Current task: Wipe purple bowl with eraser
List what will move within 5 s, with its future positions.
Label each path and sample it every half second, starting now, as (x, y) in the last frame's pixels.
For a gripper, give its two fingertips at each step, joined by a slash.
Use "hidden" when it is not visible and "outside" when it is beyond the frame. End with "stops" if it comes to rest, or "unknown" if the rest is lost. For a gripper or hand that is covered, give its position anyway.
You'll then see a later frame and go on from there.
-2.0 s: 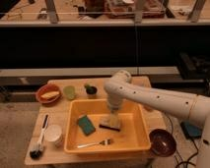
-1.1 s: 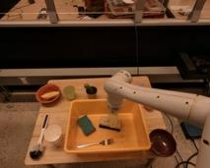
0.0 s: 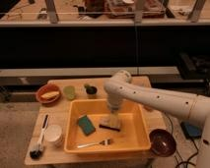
whiteboard eraser: (110, 124) (110, 124) (110, 124) (110, 124) (110, 124) (110, 124) (110, 126) (115, 117) (129, 107) (153, 112) (167, 122)
robot's right gripper: (112, 127)/(110, 106) (112, 127)/(110, 107) (112, 133)/(111, 112) (112, 133)/(111, 112) (114, 136)/(113, 115) (114, 136)/(113, 120) (114, 129)/(114, 125) (117, 118)/(117, 116) (134, 108)/(134, 106) (160, 113)/(161, 112) (174, 125)/(174, 124)

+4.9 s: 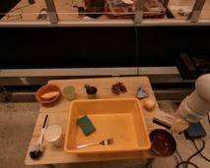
whiteboard eraser: (167, 122) (167, 122) (168, 124) (170, 125) (171, 127) (171, 132) (170, 137) (170, 140) (169, 142) (168, 143) (166, 144)
robot's right gripper: (174, 125)/(174, 124) (174, 125)/(174, 124) (176, 127)/(176, 125) (178, 129)/(179, 128) (179, 130)/(180, 129) (178, 137)/(178, 136) (178, 141)/(178, 139) (179, 145)/(179, 143) (177, 147)/(177, 145) (175, 148)/(175, 146) (175, 148)/(175, 146)

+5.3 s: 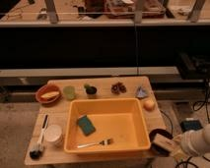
whiteboard eraser: (165, 145) (165, 144) (166, 143) (165, 140) (164, 137) (162, 136) (162, 139) (166, 143) (169, 140) (171, 136) (166, 135)
robot's right gripper: (173, 149)/(173, 147) (171, 149)/(171, 148) (173, 147)/(173, 145) (173, 142)/(173, 140) (171, 138)/(171, 136) (167, 138)/(168, 137) (165, 144)/(165, 143) (171, 148)/(171, 147) (179, 146)/(179, 144) (178, 139)/(178, 138) (173, 137)/(173, 136)

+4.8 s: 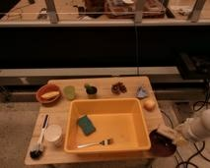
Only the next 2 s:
whiteboard eraser: (168, 134) (162, 136) (160, 141) (164, 145) (171, 144)
robot's right gripper: (175, 138)/(175, 136) (168, 139)/(168, 137) (165, 143)/(165, 142) (172, 150)/(171, 148) (179, 149)/(179, 147)

